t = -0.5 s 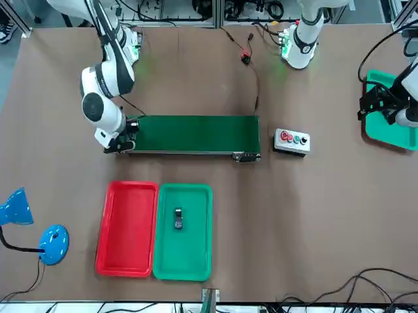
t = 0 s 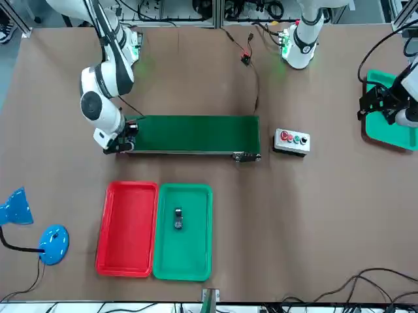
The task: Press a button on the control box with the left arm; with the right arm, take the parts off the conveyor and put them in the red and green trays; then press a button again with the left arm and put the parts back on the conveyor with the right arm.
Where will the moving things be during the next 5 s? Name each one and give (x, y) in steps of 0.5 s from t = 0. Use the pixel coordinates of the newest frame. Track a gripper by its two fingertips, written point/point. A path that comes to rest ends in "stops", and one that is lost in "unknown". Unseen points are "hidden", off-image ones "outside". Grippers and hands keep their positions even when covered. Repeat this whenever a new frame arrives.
left gripper: (127, 134)/(136, 136) (127, 135)/(136, 136) (126, 135)/(137, 136) (122, 142)/(136, 144) (124, 158)/(141, 161) (152, 191)/(169, 193) (166, 208)/(182, 211) (169, 214)/(185, 217) (171, 215)/(187, 218) (173, 216)/(189, 218) (176, 218)/(186, 219)

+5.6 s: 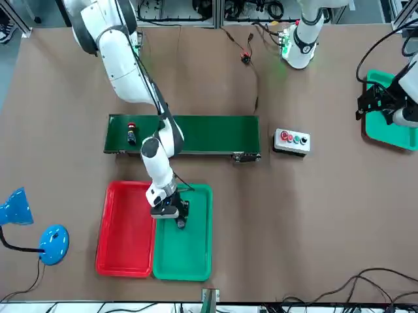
green-capped push button part: (182, 218) (185, 195) (191, 165) (199, 141) (204, 132) stops
left gripper: (178, 218)/(186, 219) (181, 195)/(190, 196) (187, 165)/(196, 166) (195, 141)/(203, 142) (200, 132)/(209, 133) (202, 133)/(211, 134) (202, 134)/(212, 136) (191, 145)/(206, 147) (123, 163)/(148, 167) (39, 134)/(66, 134) (15, 116)/(44, 115)

